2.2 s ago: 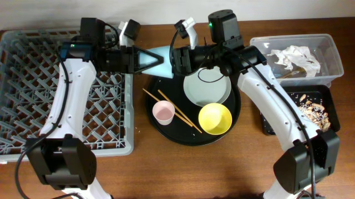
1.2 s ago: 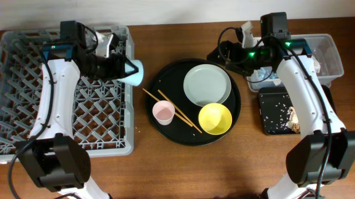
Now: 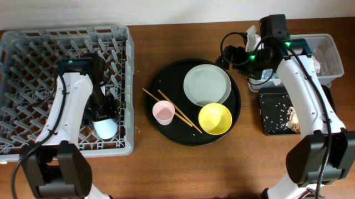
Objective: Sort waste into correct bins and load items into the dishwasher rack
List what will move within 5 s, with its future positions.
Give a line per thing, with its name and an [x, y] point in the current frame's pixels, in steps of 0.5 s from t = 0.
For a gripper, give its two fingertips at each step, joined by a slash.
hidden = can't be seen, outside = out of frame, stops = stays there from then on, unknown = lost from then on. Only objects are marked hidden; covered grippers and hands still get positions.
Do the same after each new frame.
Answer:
pink cup: [164, 112] [164, 112] [164, 112] [164, 112] [164, 112] [164, 109] [167, 93] [169, 61] [161, 65] [153, 69] [153, 69]
robot's left gripper: [96, 126]/[114, 122] [101, 130]/[118, 125] [94, 130]/[122, 122] [89, 82]/[119, 72] [92, 78]/[121, 70] [92, 78]/[121, 70] [93, 78]/[121, 69] [139, 62]/[154, 55] [157, 73]/[157, 68] [158, 74]/[157, 69] [163, 75]/[162, 71]
robot's right gripper: [216, 63]/[238, 71] [217, 63]/[239, 71] [217, 64]/[239, 72] [179, 89]/[201, 88] [171, 103]/[181, 102] [169, 108]/[179, 106] [173, 108]/[174, 108] [178, 62]/[178, 62] [171, 64]/[171, 64] [160, 68]/[160, 68] [149, 73]/[158, 70]

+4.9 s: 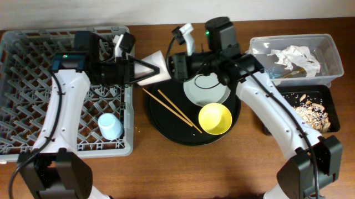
pink cup: [153, 69] [154, 70] [136, 78] [118, 85] [108, 93] [110, 101] [112, 106] hidden [112, 106] stops
robot's left gripper: [159, 74]/[158, 70] [162, 74]/[160, 70] [143, 71]/[145, 67] [99, 84]/[118, 80] [95, 99]/[116, 97] [95, 103]/[122, 100] [102, 75]/[130, 72] [142, 63]/[167, 66] [176, 71]/[188, 73] [184, 82]/[193, 83] [190, 85]/[190, 85]
robot's right gripper: [156, 69]/[159, 68] [149, 73]/[161, 69] [168, 61]/[180, 60] [194, 68]/[212, 73] [197, 72]/[217, 77] [197, 72]/[217, 77] [206, 76]/[229, 80] [220, 78]/[243, 84] [221, 82]/[245, 88] stops

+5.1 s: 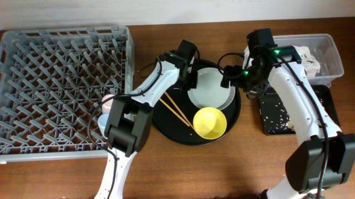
pale grey plate: [211, 89] [184, 45] [106, 23] [89, 30] [92, 29] [94, 32] [97, 39] [99, 46] hidden hidden hidden
robot's left gripper: [190, 86]/[190, 86] [159, 43]/[159, 43] [92, 25]/[92, 25] [76, 31]/[76, 31] [80, 29]/[80, 29] [82, 29]/[82, 29] [78, 33]/[78, 33] [80, 36]/[102, 39] [108, 34]/[138, 33] [145, 47]/[171, 49] [145, 87]/[169, 88]
robot's right gripper: [222, 85]/[246, 91] [222, 83]/[248, 89] [222, 82]/[247, 88] [222, 82]/[247, 88] [221, 83]/[246, 90] [221, 84]/[246, 90] [221, 83]/[246, 90] [221, 83]/[246, 89] [222, 86]/[247, 92] [246, 87]/[278, 92] [220, 100]/[239, 102]

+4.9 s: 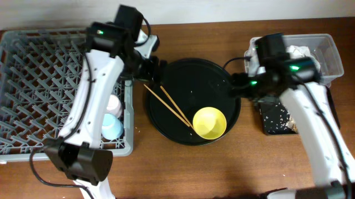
yellow bowl: [210, 123] [210, 123] [210, 123] [210, 123] [209, 118] [205, 112] [202, 109] [199, 107] [201, 107] [196, 94] [140, 61]
robot's left gripper: [142, 78]/[167, 80] [160, 91]/[180, 93] [148, 84]/[168, 84] [149, 83]/[168, 84] [149, 82]/[168, 82] [150, 82]/[169, 82] [170, 87]/[188, 89] [176, 99]/[191, 100] [186, 104]/[186, 104] [186, 103]/[186, 103] [111, 60]/[111, 60]
robot's right gripper: [227, 93]/[248, 96] [217, 106]/[233, 108] [220, 118]/[228, 119] [223, 118]/[228, 118] [223, 116]/[226, 116] [211, 103]/[216, 104] [219, 82]/[235, 86] [238, 89]/[255, 95] stops

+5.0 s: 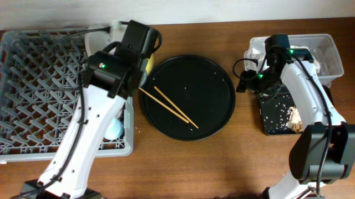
yellow bowl: [140, 61] [110, 67] [84, 75] [81, 81] [81, 83] [88, 83] [95, 93] [99, 94] stops
robot's left gripper: [111, 60]/[111, 60] [74, 68]/[74, 68] [79, 81]/[79, 81] [75, 87]/[75, 87] [75, 87]/[75, 87] [78, 90]/[81, 89] [87, 86]/[100, 83] [140, 74]/[154, 75] [159, 98]/[176, 96] [157, 108]/[173, 100] [158, 107]/[164, 103]

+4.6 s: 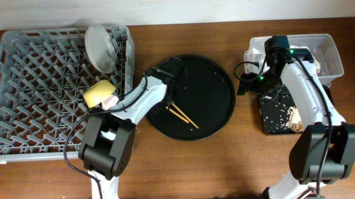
wooden chopstick: [164, 105] [163, 107] [145, 80] [126, 63] [113, 64] [101, 65] [113, 56] [131, 45] [126, 38] [104, 43] [121, 39]
robot's left gripper: [155, 106]/[169, 97] [161, 105]/[161, 105] [159, 72]/[159, 72] [81, 56]/[82, 55] [78, 67]/[79, 67] [91, 68]/[91, 68] [117, 53]/[118, 53] [139, 44]/[139, 44] [126, 38]/[126, 38] [102, 42]/[102, 42] [121, 40]/[121, 40]

